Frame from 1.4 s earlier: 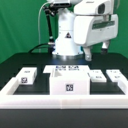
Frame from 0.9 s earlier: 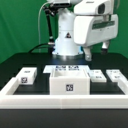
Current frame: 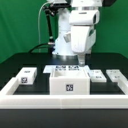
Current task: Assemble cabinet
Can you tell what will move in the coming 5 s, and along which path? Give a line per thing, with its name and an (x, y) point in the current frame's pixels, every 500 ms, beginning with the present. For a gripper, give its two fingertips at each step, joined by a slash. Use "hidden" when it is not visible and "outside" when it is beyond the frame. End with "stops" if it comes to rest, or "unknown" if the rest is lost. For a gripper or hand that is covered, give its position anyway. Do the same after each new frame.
white open cabinet body: (70, 82) (70, 82) (70, 82) (70, 82) (70, 82) (70, 82) (70, 82) (70, 82) (69, 82) (72, 82) (81, 84)
gripper: (83, 66)/(87, 59) (83, 67)/(82, 61) (84, 68)/(80, 61) (78, 71)/(75, 65) (76, 74)/(74, 67) (76, 74)/(74, 67) (76, 79)/(74, 71) (76, 77)/(75, 73) (75, 75)/(75, 75) (75, 75)/(75, 75) (87, 78)/(87, 78)

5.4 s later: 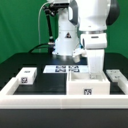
white open cabinet body: (87, 85) (98, 86) (105, 87) (109, 87) stops
gripper: (93, 79)/(93, 79) (98, 80)/(98, 79) (110, 81)/(110, 80) (111, 81)/(110, 80) (113, 84)/(108, 77) (113, 85)/(107, 77) (113, 73)/(108, 66) (115, 66)/(111, 60) (117, 66)/(113, 60) (121, 70)/(117, 64) (120, 71)/(116, 65)

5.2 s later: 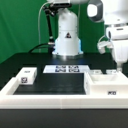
white cabinet door panel: (116, 76) (116, 76) (116, 76) (116, 76) (116, 76) (117, 76) (117, 76) (112, 68) (109, 66) (109, 67) (109, 67)
gripper: (120, 71)/(116, 65) (119, 71)/(116, 65) (119, 72)/(116, 66) (119, 76)/(116, 69) (118, 76)/(116, 71) (117, 74)/(117, 73) (117, 73)/(117, 73) (113, 63)/(113, 63) (110, 62)/(110, 62) (109, 64)/(109, 64) (109, 65)/(109, 64)

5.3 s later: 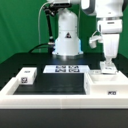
white cabinet door panel: (108, 68) (109, 68) (109, 70) (109, 71) (110, 72) (112, 74) (113, 76) (115, 78) (116, 79) stops
gripper: (109, 64)/(109, 64) (109, 64)/(109, 64) (109, 66)/(109, 66) (109, 67)/(109, 66) (110, 68)/(110, 68) (112, 71)/(111, 70) (113, 72)/(112, 71) (116, 76)/(115, 75) (116, 76)/(115, 75) (118, 79)/(113, 72) (119, 80)/(112, 72)

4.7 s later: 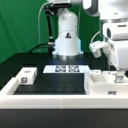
gripper: (119, 80)/(113, 72) (119, 80)/(112, 71) (113, 66)/(107, 59) (112, 67)/(106, 60) (104, 67)/(100, 59) (103, 67)/(99, 60) (100, 69)/(96, 63) (101, 72)/(97, 66) (100, 75)/(96, 68) (99, 76)/(96, 70) (98, 74)/(97, 73)

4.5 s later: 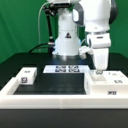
white cabinet door panel: (97, 76) (97, 75) (97, 73) (96, 72) (93, 69) (91, 68) (92, 68) (92, 68) (93, 69) (94, 69) (95, 69)
gripper: (99, 76)/(96, 70) (98, 74)/(97, 73) (98, 74)/(98, 73) (97, 69)/(96, 68) (94, 65)/(93, 64) (91, 65)/(91, 65) (93, 66)/(92, 65) (92, 66)/(92, 65) (92, 66)/(92, 65) (95, 66)/(95, 65) (95, 66)/(95, 66)

